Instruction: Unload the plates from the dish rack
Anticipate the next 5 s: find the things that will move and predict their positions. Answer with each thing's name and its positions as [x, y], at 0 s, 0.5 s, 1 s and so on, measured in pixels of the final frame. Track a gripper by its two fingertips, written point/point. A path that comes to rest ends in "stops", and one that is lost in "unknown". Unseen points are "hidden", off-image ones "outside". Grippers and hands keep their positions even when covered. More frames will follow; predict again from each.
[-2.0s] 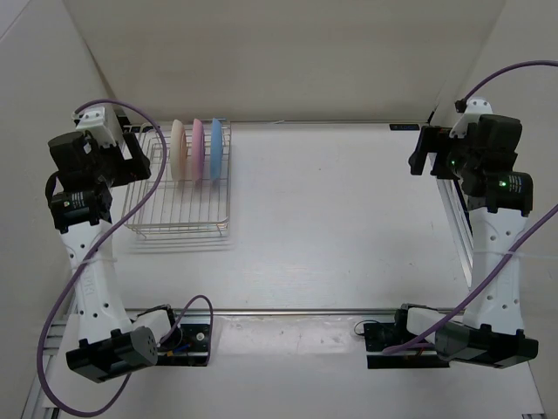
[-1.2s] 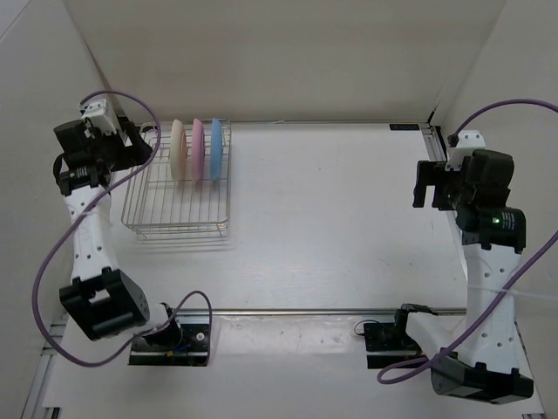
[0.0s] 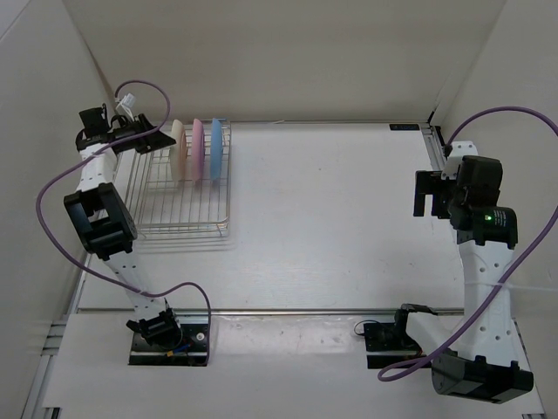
cream plate: [178, 150] [179, 149] [178, 149] [150, 103] [197, 136] [275, 174] [316, 183] [323, 181] [329, 176] [349, 175] [353, 172]
robot's left gripper: [172, 143]/[176, 141] [176, 145]/[177, 144] [175, 142]/[176, 142] [157, 106]/[158, 107] [209, 171]/[209, 172] [257, 214]/[257, 214] [299, 218]/[298, 218] [304, 216]/[304, 217] [296, 171]/[287, 202] [174, 106]/[203, 130] [141, 155]/[171, 159]
robot's right gripper: [420, 202]/[459, 202] [420, 202]/[459, 202] [418, 205]/[457, 205] [414, 205]/[450, 204] [392, 148]/[426, 139] [350, 151]/[377, 136] [338, 174]/[363, 159] [350, 163]/[351, 163] [361, 159]/[361, 159] [385, 172]/[385, 172] [376, 170]/[398, 172]

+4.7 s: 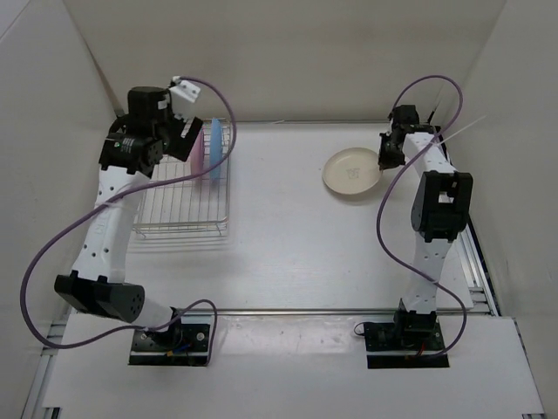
pink plate: [198, 149] [198, 149] [198, 149] [198, 149] [198, 149] [198, 149] [198, 147] [188, 131] [196, 128] [275, 189] [322, 189]
robot's left gripper: [151, 128]/[184, 143] [139, 144]/[168, 147] [168, 148]/[184, 150] [196, 150]/[206, 151] [193, 143]/[198, 143] [193, 145]/[198, 145] [198, 144]/[199, 144] [193, 135]/[193, 135] [220, 159]/[220, 160] [255, 217]/[255, 217] [305, 221]/[305, 222]
robot's right gripper: [383, 168]/[383, 168] [377, 173]/[401, 175] [383, 185]/[411, 179] [387, 206]/[414, 197] [385, 212]/[412, 204] [384, 213]/[411, 204] [383, 218]/[410, 209] [382, 220]/[408, 211] [381, 198]/[409, 188] [356, 177]/[380, 160] [342, 182]/[363, 164]

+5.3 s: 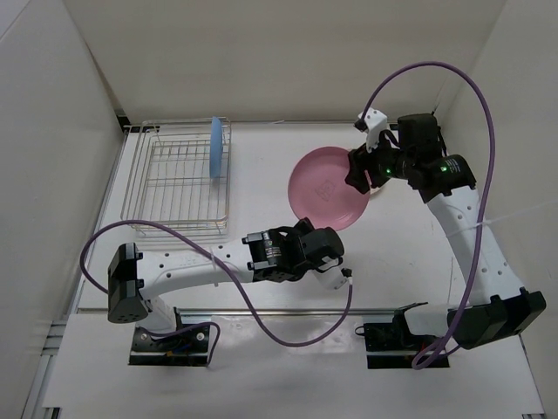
pink plate: [329, 189] [324, 189] [354, 163] [355, 154] [353, 163] [355, 166] [353, 170] stops
robot's left gripper: [307, 221]/[306, 222] [311, 201]/[295, 225] [191, 95]/[215, 124] [129, 156]/[166, 164] [134, 153]/[170, 160] [137, 152]/[173, 160] [144, 161]/[178, 168] [154, 173]/[184, 178] [179, 148]/[196, 154] [199, 137]/[211, 142] [211, 136]/[220, 139]
robot's right gripper: [346, 180]/[361, 167] [356, 170]/[356, 170] [384, 161]/[384, 161] [385, 155]/[385, 155] [381, 166]/[381, 166] [385, 166]/[385, 166] [381, 166]/[384, 167] [377, 166]/[394, 169] [396, 168]/[419, 166] [389, 190]/[413, 189] [387, 191]/[410, 190]

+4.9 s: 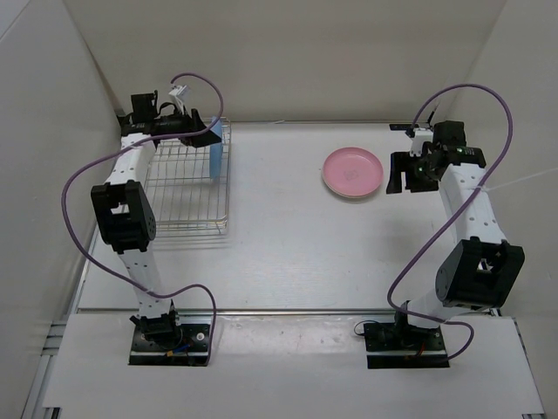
blue plate: [216, 148] [217, 143] [209, 121] [221, 124] [263, 164] [294, 186] [317, 193] [316, 194] [343, 167] [350, 156] [351, 160]
robot's left gripper: [211, 135]/[221, 139] [217, 140]/[219, 140] [217, 143]/[217, 143] [218, 124]/[220, 126] [235, 242]/[234, 244] [277, 223]/[275, 225] [298, 225]/[297, 226] [299, 222]/[292, 232] [219, 63]/[243, 97] [139, 144]/[174, 153] [157, 155]/[185, 157]
robot's right gripper: [388, 191]/[411, 190] [387, 190]/[410, 189] [386, 191]/[409, 190] [383, 184]/[405, 183] [357, 183]/[376, 174] [349, 184]/[368, 172] [335, 183]/[349, 171] [344, 179]/[344, 179] [378, 159]/[378, 159] [379, 158]/[379, 158] [380, 164]/[380, 164]

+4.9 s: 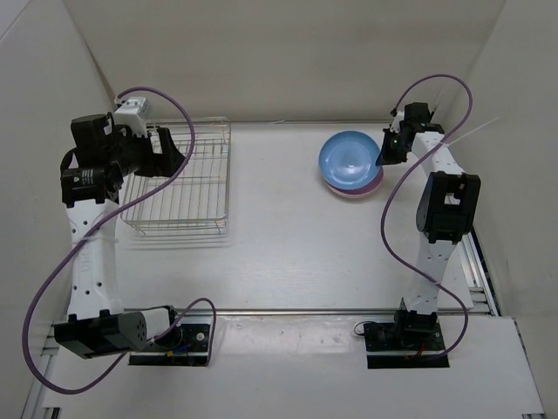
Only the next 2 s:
blue plate: [350, 160] [352, 162] [353, 165] [353, 169] [352, 171]
robot's left gripper: [157, 156]/[186, 159] [157, 154]/[185, 157] [157, 154]/[184, 157] [158, 155]/[186, 159] [149, 183]/[177, 181]
robot's right gripper: [379, 163]/[379, 163] [381, 167]/[381, 167] [379, 167]/[379, 167] [371, 166]/[388, 169] [397, 145]/[426, 148]

